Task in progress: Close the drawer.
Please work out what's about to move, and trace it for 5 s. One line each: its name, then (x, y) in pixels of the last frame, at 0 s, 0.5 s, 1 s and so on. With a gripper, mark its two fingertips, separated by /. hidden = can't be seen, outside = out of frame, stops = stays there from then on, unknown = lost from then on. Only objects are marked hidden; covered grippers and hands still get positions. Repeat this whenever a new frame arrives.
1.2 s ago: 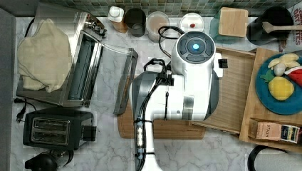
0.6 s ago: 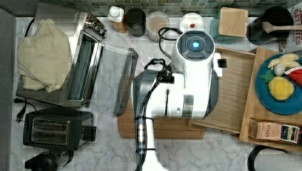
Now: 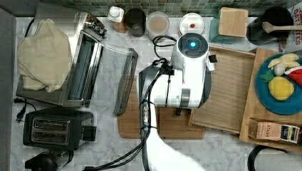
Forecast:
wooden drawer: (225, 89) (225, 89) (225, 89) (225, 89) (227, 90) (233, 91) (254, 95) (265, 97) stops
gripper: (180, 85)/(177, 83) (179, 84)/(176, 82) (179, 79)/(176, 76) (178, 83)/(175, 81) (183, 86)/(179, 84) (188, 89)/(185, 88) (214, 94)/(211, 93) (234, 99)/(230, 98) stops

